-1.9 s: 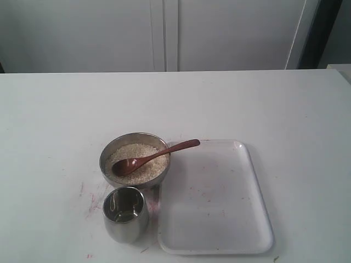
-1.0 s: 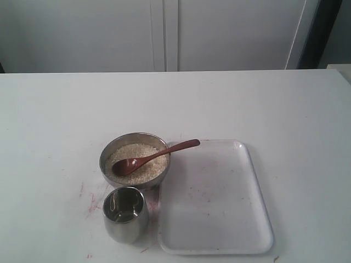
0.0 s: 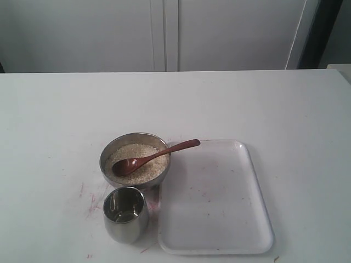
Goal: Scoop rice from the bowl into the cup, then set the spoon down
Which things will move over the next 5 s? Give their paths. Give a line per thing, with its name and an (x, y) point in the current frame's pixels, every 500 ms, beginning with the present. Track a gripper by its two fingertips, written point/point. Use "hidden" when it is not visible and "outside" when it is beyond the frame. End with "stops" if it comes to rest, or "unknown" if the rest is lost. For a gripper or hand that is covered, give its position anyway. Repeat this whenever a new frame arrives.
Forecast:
brown wooden spoon: (154, 157) (154, 157) (154, 157) (154, 157) (154, 157) (154, 157) (154, 160) (153, 164) (154, 162) (162, 139) hidden
robot's right gripper: outside (303, 13)/(303, 13) (220, 77)/(220, 77) (215, 87)/(219, 73) (215, 109)/(213, 82) (216, 118)/(212, 92) (219, 129)/(217, 112) (209, 134)/(210, 121) (209, 128)/(210, 122) (228, 87)/(230, 78) (217, 95)/(218, 86)

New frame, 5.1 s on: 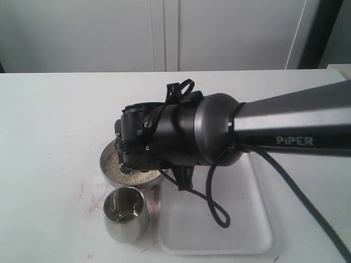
brown wooden spoon: hidden hidden (157, 162) (159, 155) (162, 147) (146, 139) (158, 180) (181, 208) (179, 201) (173, 190) (171, 190)
robot's right gripper: (220, 96)/(220, 87) (227, 104)/(227, 97) (219, 116)/(219, 109) (225, 132)/(227, 125) (228, 120)/(232, 113) (215, 105)/(219, 98) (227, 151)/(230, 142) (245, 166)/(248, 155) (240, 161)/(242, 151) (237, 139)/(238, 130) (238, 135)/(238, 125)

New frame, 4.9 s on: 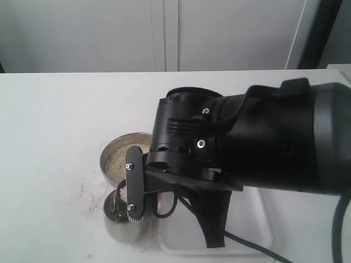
brown wooden spoon: (172, 190) (169, 190) (170, 190) (172, 190) hidden hidden hidden hidden hidden (213, 164) (213, 171)
robot's right gripper: (238, 137)/(237, 127) (233, 130)/(233, 120) (234, 125)/(233, 116) (236, 121)/(234, 112) (238, 105)/(234, 96) (235, 101)/(231, 91) (229, 98)/(225, 89) (235, 103)/(233, 93) (287, 138)/(296, 134) (232, 145)/(241, 145) (236, 155)/(245, 156)

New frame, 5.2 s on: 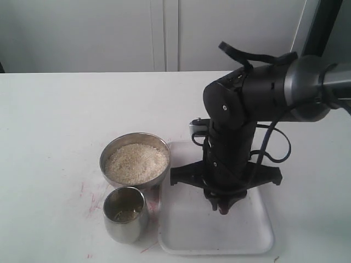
brown wooden spoon: (218, 173) (213, 175) (209, 176) (209, 184) (208, 190) stops
robot's right gripper: (238, 156)/(247, 157) (229, 162)/(238, 163) (227, 156)/(236, 157) (228, 160)/(238, 161) (225, 159)/(241, 160) (273, 135)/(278, 134) (331, 199)/(332, 199) outside outside outside outside

